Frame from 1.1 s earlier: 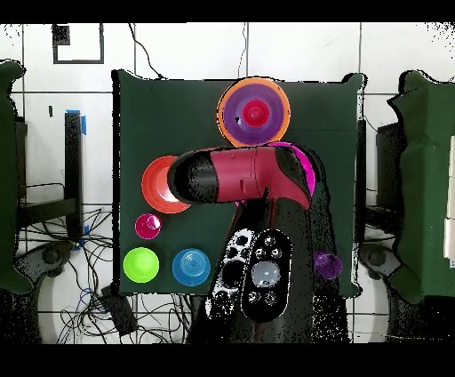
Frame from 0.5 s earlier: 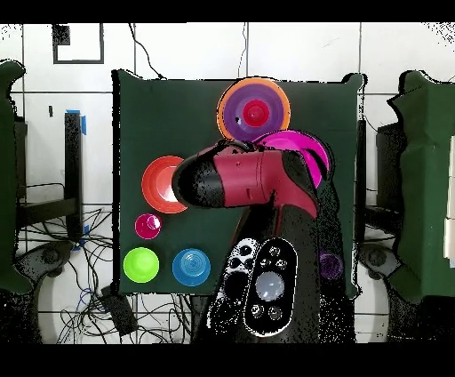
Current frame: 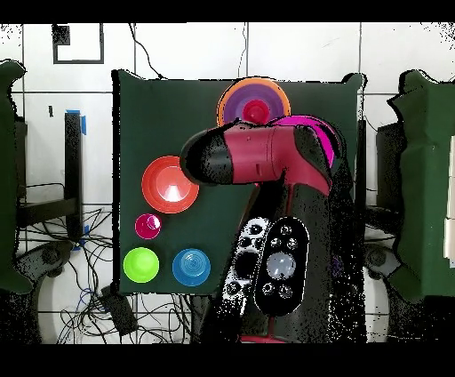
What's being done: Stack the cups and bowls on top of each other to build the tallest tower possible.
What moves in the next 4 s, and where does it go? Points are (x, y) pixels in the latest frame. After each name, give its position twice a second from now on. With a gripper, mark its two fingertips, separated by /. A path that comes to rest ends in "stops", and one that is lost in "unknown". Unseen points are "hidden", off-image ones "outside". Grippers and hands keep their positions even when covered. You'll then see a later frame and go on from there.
magenta bowl: (294, 156) (298, 122) (292, 101) (275, 89) (253, 90) (238, 97) (247, 94) (269, 81) (285, 75)
gripper: (268, 127)/(269, 127) (273, 100)/(274, 100) (268, 75)/(269, 75) (250, 62)/(250, 62) (229, 70)/(230, 70) (214, 80)/(215, 80) (221, 76)/(221, 76) (239, 66)/(239, 66) (255, 58)/(256, 58)

